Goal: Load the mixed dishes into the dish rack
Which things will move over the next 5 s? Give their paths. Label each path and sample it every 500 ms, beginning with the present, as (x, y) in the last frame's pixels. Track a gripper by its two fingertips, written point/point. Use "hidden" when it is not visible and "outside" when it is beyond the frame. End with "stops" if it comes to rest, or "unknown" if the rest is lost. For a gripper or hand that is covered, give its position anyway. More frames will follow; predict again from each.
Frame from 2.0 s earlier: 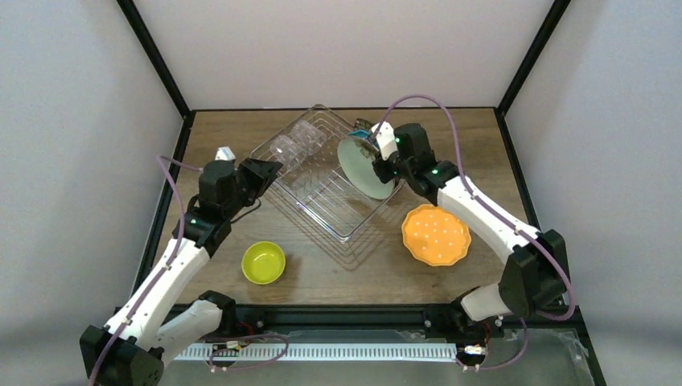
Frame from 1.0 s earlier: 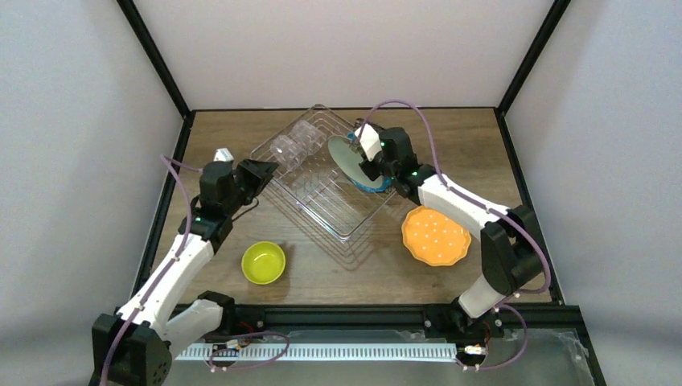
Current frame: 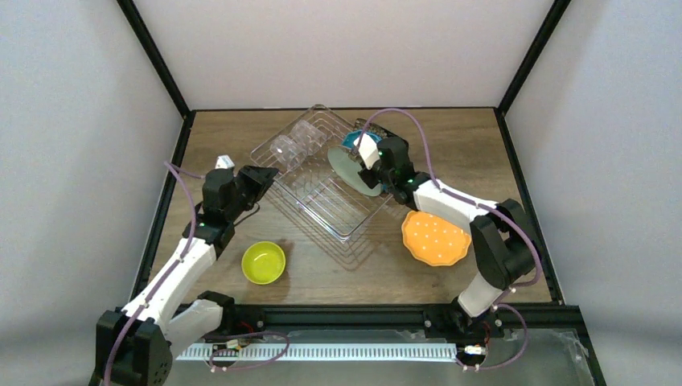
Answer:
left gripper: (279, 170)/(274, 179) (278, 172)/(272, 181) (276, 171)/(271, 180) (286, 171)/(280, 181) (309, 179)/(302, 187) (358, 209)/(351, 207) (399, 235)/(394, 225) (412, 244)/(409, 233) (416, 241)/(412, 232) (419, 241)/(415, 231) (421, 241)/(418, 231)
right gripper: (358, 174)/(363, 171) (357, 163)/(362, 160) (357, 155)/(363, 151) (370, 157)/(375, 147) (395, 164)/(397, 149) (429, 174)/(434, 165) (459, 184)/(465, 183) (468, 198)/(472, 206) (466, 201)/(469, 211) (462, 204)/(468, 214) (459, 206)/(467, 218)

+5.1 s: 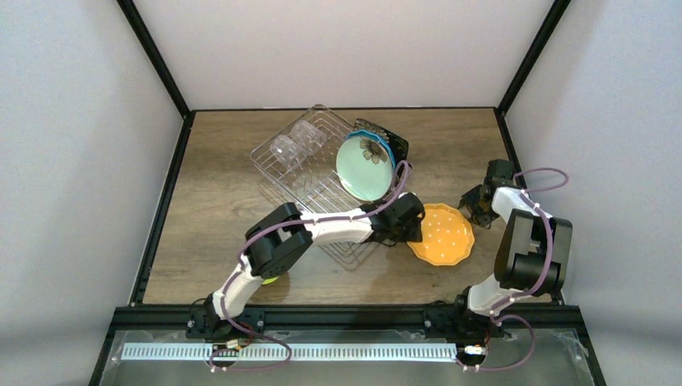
left gripper: (422, 241)/(419, 230) (426, 249)/(423, 236) (426, 250)/(423, 237) (426, 249)/(423, 236) (426, 247)/(423, 236) (427, 245)/(424, 235) (430, 243)/(427, 233) (432, 239)/(428, 230) (432, 230)/(427, 223) (432, 221)/(427, 216) (428, 221)/(424, 215)
right gripper: (458, 207)/(467, 219) (456, 206)/(466, 219) (456, 206)/(466, 219) (456, 205)/(465, 218) (455, 205)/(465, 218) (457, 205)/(466, 218) (461, 205)/(471, 218) (464, 203)/(473, 215) (466, 195)/(474, 207) (468, 188)/(476, 200) (471, 193)/(479, 205)

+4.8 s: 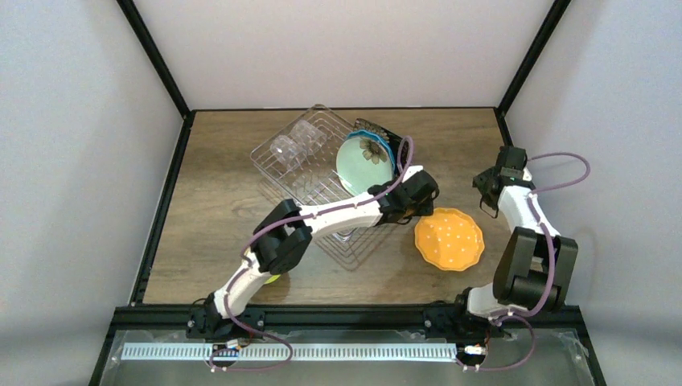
left gripper: (433, 215)/(428, 210) (421, 229)/(418, 221) (418, 236)/(415, 227) (419, 239)/(416, 229) (420, 241)/(417, 232) (424, 244)/(420, 234) (429, 248)/(425, 238) stops
right gripper: (472, 184)/(480, 197) (470, 207)/(477, 218) (468, 220)/(476, 231) (465, 225)/(475, 237) (463, 222)/(472, 235) (461, 216)/(469, 230) (460, 214)/(469, 228) (466, 218)/(475, 230) (475, 213)/(482, 226) stops

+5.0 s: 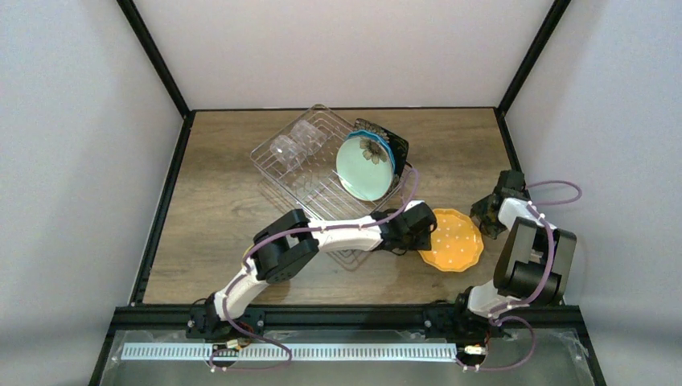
left gripper: (430, 250)/(426, 241) (434, 255)/(428, 247) (436, 259)/(429, 250) (436, 259)/(429, 251) (437, 255)/(430, 249) (432, 253)/(426, 249) (426, 249)/(420, 247) (424, 255)/(418, 252) (432, 259)/(425, 255) stops
right gripper: (470, 214)/(478, 227) (469, 214)/(478, 226) (467, 213)/(477, 226) (469, 214)/(478, 227) (479, 219)/(483, 233) (479, 226)/(483, 240) (478, 228)/(483, 243) (478, 228)/(483, 243) (477, 227)/(482, 242) stops

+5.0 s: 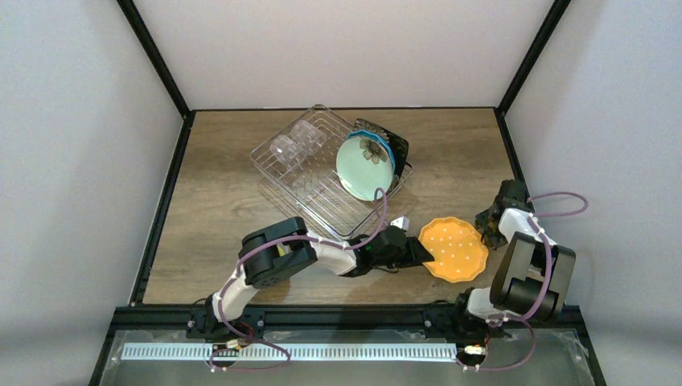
orange polka-dot plate: (453, 250) (452, 247) (450, 245) (444, 242) (439, 239) (435, 238) (432, 239) (425, 235) (400, 205) (375, 174) (361, 161)
left gripper: (435, 260)/(428, 257) (434, 257)/(427, 255) (432, 254)/(426, 253) (430, 246)/(425, 246) (429, 238)/(424, 240) (427, 234)/(422, 236) (423, 235)/(418, 237) (415, 230)/(410, 232) (388, 201)/(384, 204) (362, 172)/(357, 176) (347, 160)/(342, 164)
right gripper: (474, 225)/(481, 240) (473, 223)/(481, 238) (471, 220)/(478, 235) (462, 218)/(470, 232) (452, 216)/(462, 230) (447, 213)/(457, 226) (448, 211)/(458, 222) (449, 204)/(459, 214) (454, 178)/(461, 189) (458, 152)/(464, 164) (438, 150)/(443, 160)

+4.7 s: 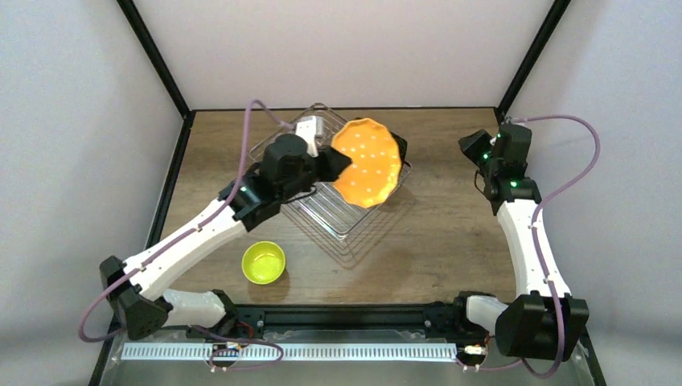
orange polka-dot plate: (365, 162) (358, 160) (350, 159) (349, 160) (350, 161) (348, 158) (342, 155) (339, 155) (345, 155) (353, 154) (354, 158)
left gripper: (352, 161)/(346, 165) (344, 159)/(338, 163) (336, 157)/(330, 161) (335, 158)/(329, 162) (337, 160)/(331, 163) (336, 157)/(330, 161) (333, 153)/(325, 159) (304, 146)/(295, 158) (281, 145)/(273, 159) (272, 149)/(265, 162) (267, 154)/(261, 165)
right gripper: (459, 142)/(465, 155) (423, 156)/(429, 164) (387, 170)/(394, 173) (368, 177)/(374, 178) (363, 172)/(369, 174) (361, 165)/(367, 168) (356, 161)/(363, 163) (354, 161)/(360, 163) (360, 160)/(366, 162) (366, 158)/(371, 159) (364, 159)/(370, 158)

